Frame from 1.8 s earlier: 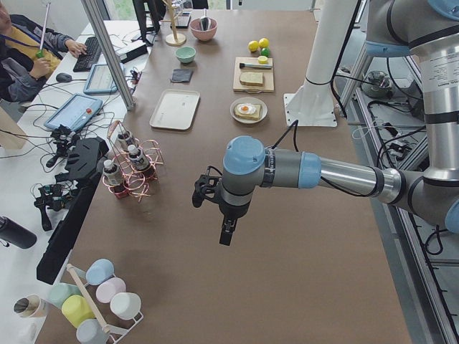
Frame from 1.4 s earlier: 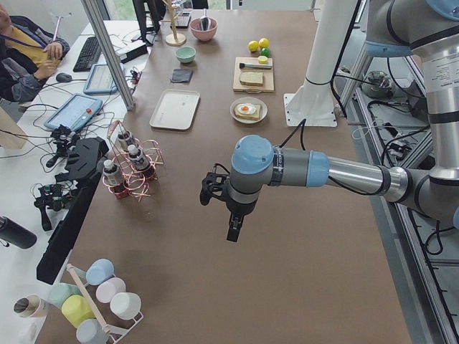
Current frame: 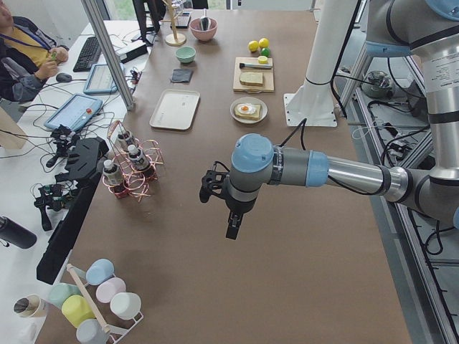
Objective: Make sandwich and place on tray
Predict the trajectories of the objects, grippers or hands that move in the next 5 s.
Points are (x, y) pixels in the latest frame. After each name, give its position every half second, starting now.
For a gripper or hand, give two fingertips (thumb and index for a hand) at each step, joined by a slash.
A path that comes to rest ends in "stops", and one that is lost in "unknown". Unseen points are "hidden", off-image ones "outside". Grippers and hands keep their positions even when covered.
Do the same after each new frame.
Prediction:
hand on the left: (52, 59)/(57, 63) (52, 59)/(57, 63) (52, 59)/(57, 63) (35, 38)/(42, 43) (34, 35)/(40, 41) (39, 41)/(45, 47) (44, 47)/(49, 54) (48, 53)/(53, 58) (51, 58)/(56, 62) stops
robot's right gripper: (241, 7)/(240, 2) (237, 16)/(236, 12) (238, 35)/(238, 31) (246, 51)/(248, 47) (256, 64)/(256, 59) (259, 72)/(259, 67) (258, 76)/(258, 72) (258, 77)/(258, 73) (254, 77)/(255, 73) stops

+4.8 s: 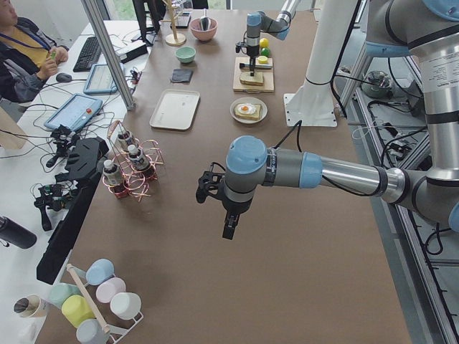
plain bread slice: (251, 78) (248, 81) (246, 85) (248, 93) (248, 99) (248, 104) stops
robot's left gripper: (228, 235)/(235, 210) (228, 235)/(235, 210) (228, 235)/(235, 210) (227, 234)/(235, 209) (227, 236)/(235, 210) (227, 235)/(234, 210) (226, 234)/(233, 209) (221, 214)/(226, 190) (213, 181)/(216, 160) (219, 147)/(221, 127) (233, 133)/(234, 116)
robot's right gripper: (254, 78)/(254, 76) (252, 76)/(252, 75) (249, 79)/(249, 79) (253, 91)/(253, 91) (253, 101)/(253, 100) (250, 102)/(250, 101) (250, 102)/(250, 101) (251, 94)/(252, 91) (243, 81)/(246, 78) (233, 64)/(236, 61) (236, 48)/(236, 45)

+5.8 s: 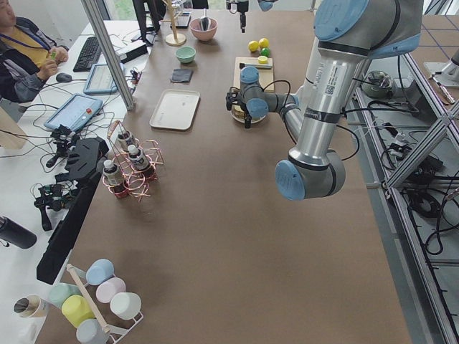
plain bread slice: (247, 107) (247, 107) (247, 107) (247, 107) (246, 105) (243, 102) (241, 100) (222, 99) (196, 98) (183, 99) (179, 101)
round white plate: (249, 110) (249, 110) (249, 110) (249, 110) (247, 109) (245, 106) (242, 103) (223, 102) (197, 102) (184, 103) (180, 104)
bread slice with fried egg: (247, 110) (247, 110) (247, 110) (247, 110) (246, 109) (243, 106) (241, 103) (222, 102) (196, 102) (183, 103) (179, 104)
robot's left gripper: (247, 128)/(247, 115) (250, 128)/(250, 117) (250, 128)/(251, 119) (250, 127)/(251, 122) (251, 127)/(251, 123) (250, 121)/(250, 120) (245, 115)/(245, 114) (231, 109)/(231, 109) (204, 110)/(204, 110) (183, 116)/(183, 116) (177, 118)/(177, 117)

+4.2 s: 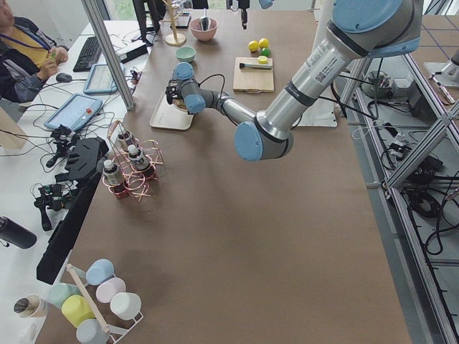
plain bread slice: (185, 98) (181, 100) (178, 101) stops
round white plate: (186, 102) (182, 103) (178, 105) stops
bread slice with fried egg: (185, 102) (181, 103) (178, 105) stops
robot's left gripper: (194, 113)/(194, 112) (180, 118)/(180, 117) (177, 118)/(176, 118) (178, 118)/(178, 117) (179, 119)/(180, 108) (191, 115)/(191, 100) (208, 117)/(209, 101) (222, 132)/(226, 116) (232, 161)/(239, 144) (224, 206)/(237, 188) (215, 234)/(228, 213)
robot's right gripper: (247, 31)/(246, 28) (246, 31)/(245, 28) (246, 31)/(245, 28) (246, 31)/(245, 28) (246, 30)/(245, 28) (245, 30)/(244, 27) (245, 29)/(244, 26) (245, 27)/(244, 24) (244, 25)/(243, 21) (241, 15)/(239, 9) (239, 8)/(237, 2)

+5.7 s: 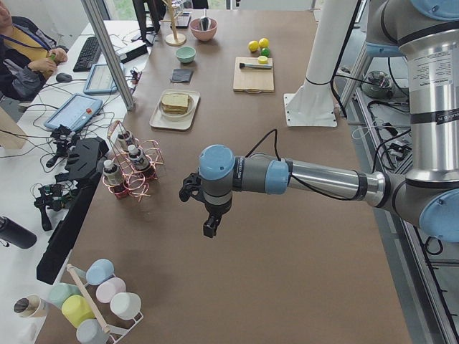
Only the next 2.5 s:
reacher stick with green handle: (52, 56) (53, 48) (53, 41) (45, 36) (37, 32) (30, 29)
hand on the right: (52, 53)/(56, 60) (53, 53)/(57, 60) (54, 52)/(57, 60) (60, 51)/(65, 55) (67, 50)/(74, 49) (73, 49)/(81, 45)

